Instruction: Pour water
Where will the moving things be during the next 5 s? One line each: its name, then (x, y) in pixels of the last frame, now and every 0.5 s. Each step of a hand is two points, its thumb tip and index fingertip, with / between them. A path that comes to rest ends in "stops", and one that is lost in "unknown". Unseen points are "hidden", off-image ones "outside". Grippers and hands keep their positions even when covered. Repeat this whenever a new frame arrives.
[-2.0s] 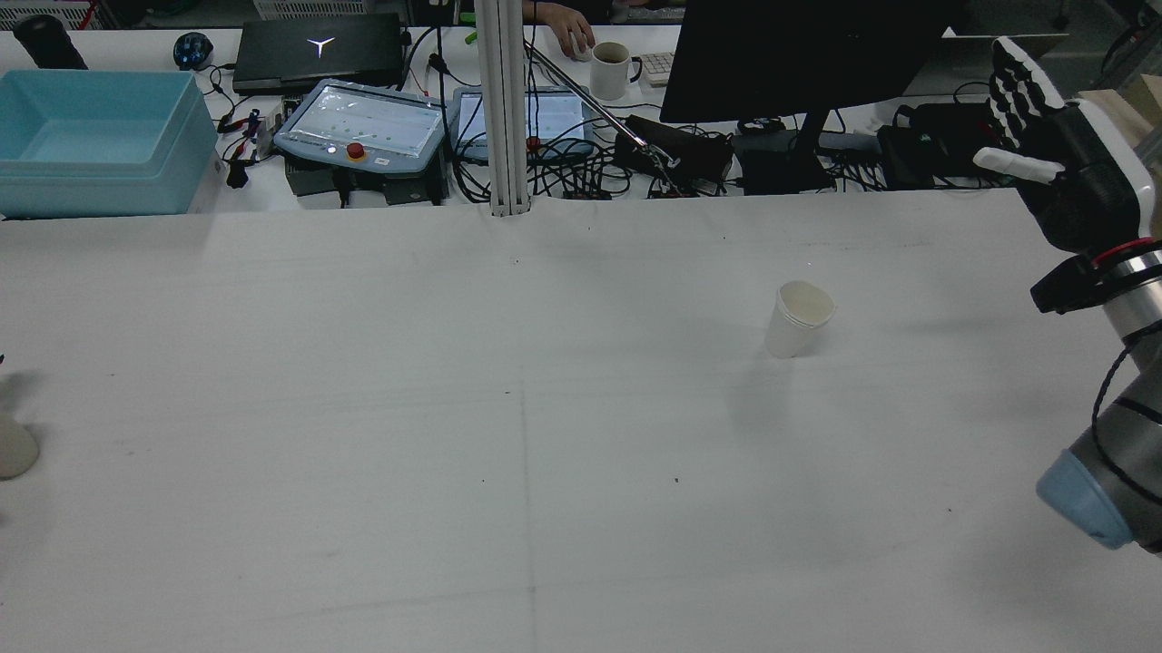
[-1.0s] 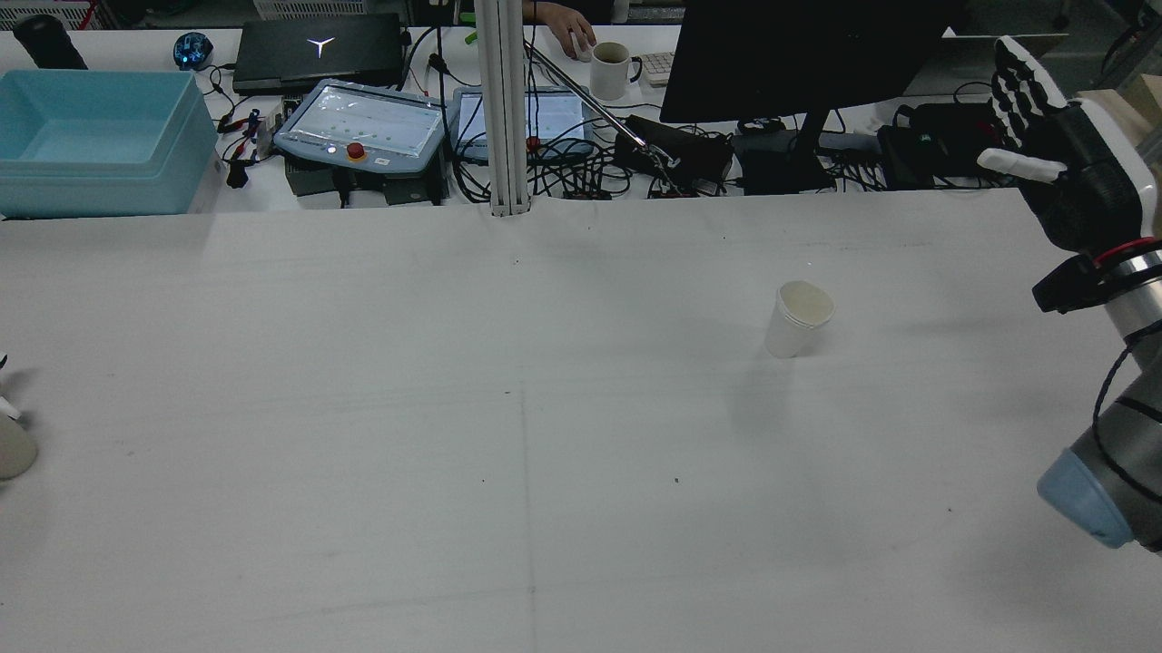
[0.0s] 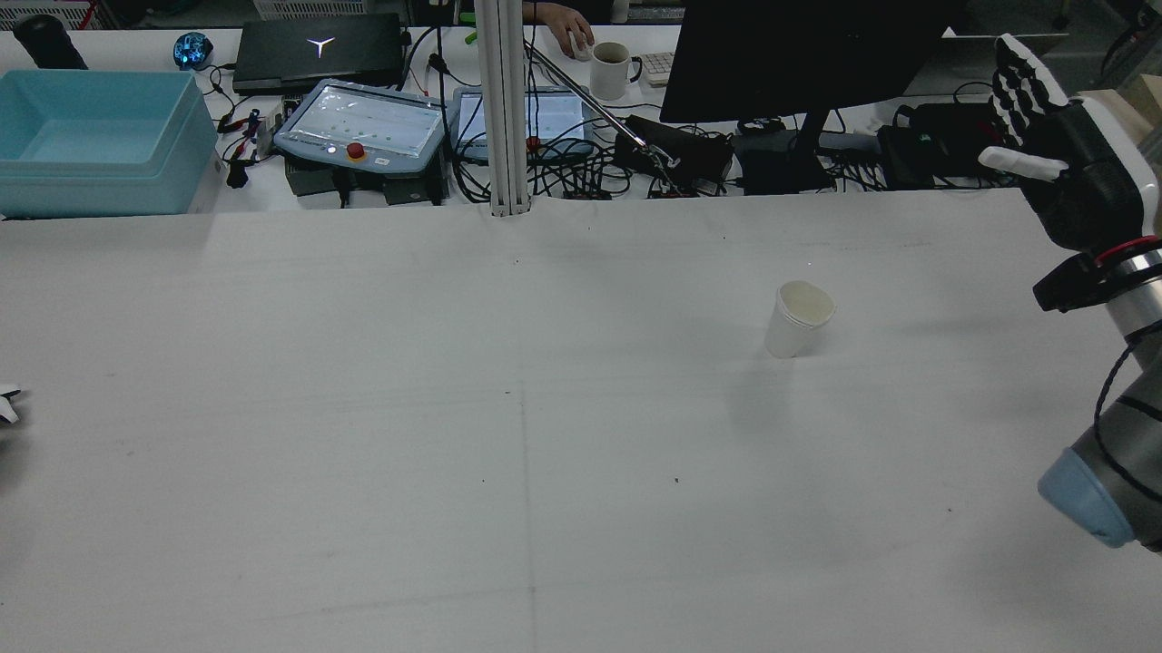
right robot hand: (980, 156)/(1004, 36) (978, 159)/(999, 39) (927, 194)/(944, 80) (859, 258)/(876, 151) (836, 300)/(864, 198) (831, 314)/(858, 215) (815, 334)/(846, 232) (814, 343)/(843, 245) (803, 343)/(830, 250) (794, 341)/(818, 249) (787, 338)/(809, 249)

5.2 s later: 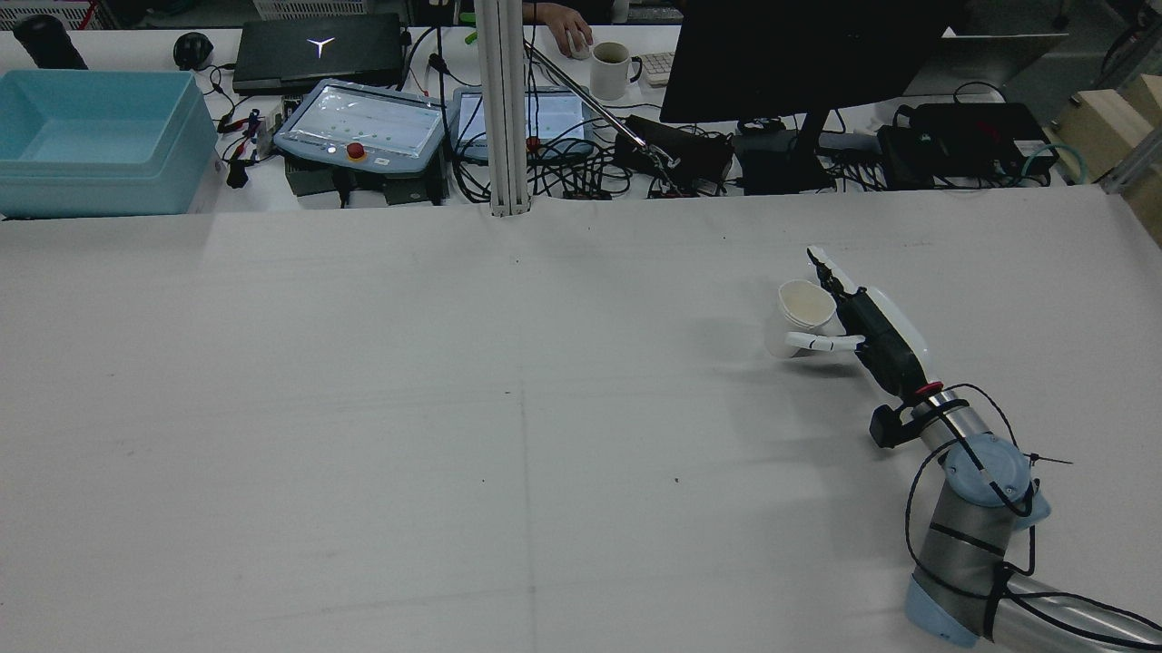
white paper cup: (797, 319) (797, 319) (795, 319) (804, 329) (807, 324) (806, 306) (792, 277) (773, 242) (741, 217) (652, 234) (580, 258)
beige cup: hidden hidden hidden hidden hidden hidden hidden hidden (290, 365) (391, 406) (462, 434)
left robot hand: outside outside outside outside outside outside outside outside (323, 407)/(335, 359) (420, 450)/(434, 400) (489, 479)/(504, 427)
right robot hand: (786, 337)/(808, 250) (778, 336)/(789, 258) (770, 339)/(776, 268) (774, 344)/(780, 308) (777, 336)/(782, 309) (776, 317)/(782, 292) (759, 291)/(768, 260) (736, 260)/(747, 223) (701, 242)/(714, 192) (611, 275)/(623, 190) (549, 309)/(547, 206)
human hand: (592, 34)/(583, 51) (590, 33)/(583, 49) (592, 34)/(583, 51) (592, 36)/(583, 52) (592, 36)/(583, 53) (592, 36)/(583, 53) (591, 28)/(583, 44) (591, 17)/(583, 32) (590, 7)/(583, 22) outside outside

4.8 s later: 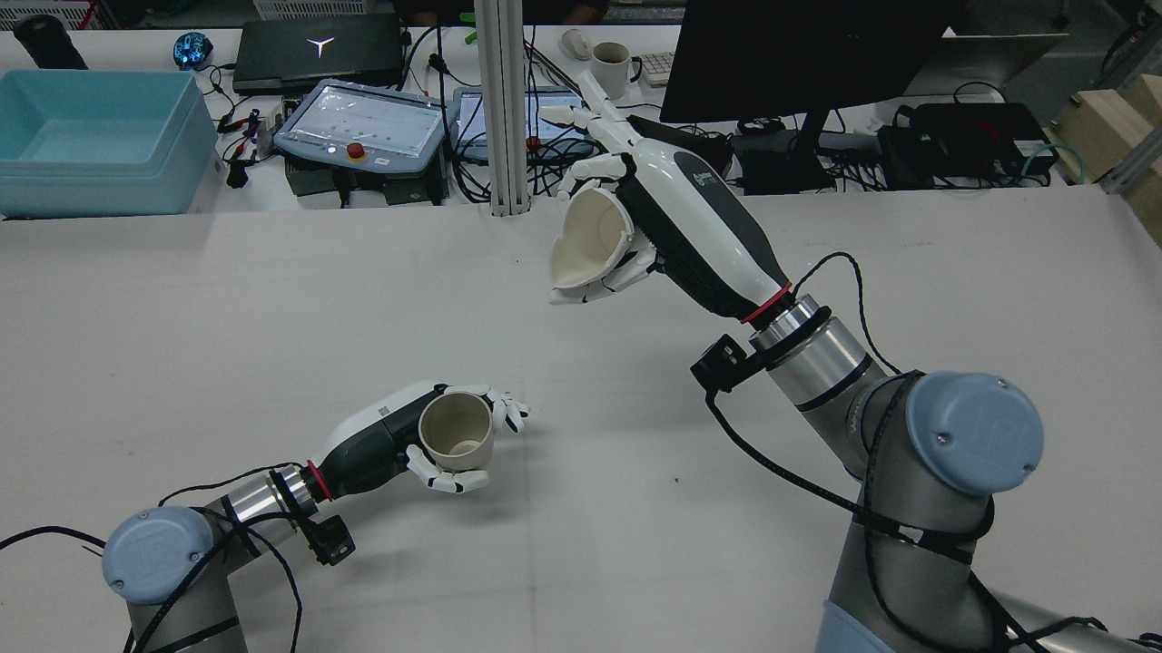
white paper cup: (594, 245) (553, 283) (530, 306) (560, 288) (676, 222) (778, 215) (879, 208) (885, 222) stops
beige cup: (457, 434) (470, 434) (478, 432) (447, 411) (323, 348) hidden hidden hidden hidden hidden hidden
left robot hand: (485, 479)/(499, 426) (498, 480)/(512, 429) (507, 478)/(520, 428) (475, 456)/(489, 408) (356, 390)/(367, 345) outside outside outside outside outside outside
right robot hand: (552, 298)/(563, 189) (543, 332)/(517, 240) (539, 352)/(489, 271) (560, 334)/(522, 251) (633, 272)/(650, 178) (728, 249)/(749, 180) (822, 227)/(847, 182) (832, 240)/(856, 195) stops

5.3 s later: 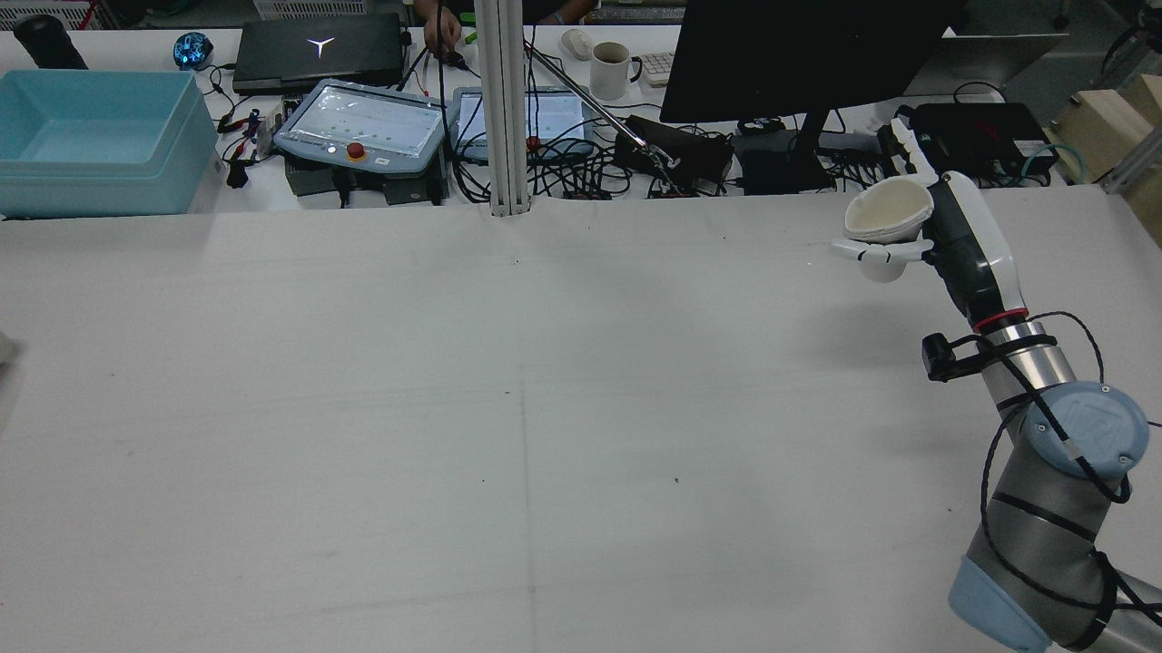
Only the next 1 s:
white paper cup: (886, 227) (887, 229) (879, 266)
right robot hand: (833, 243)/(857, 200) (836, 244)/(858, 201) (833, 275)/(848, 244)

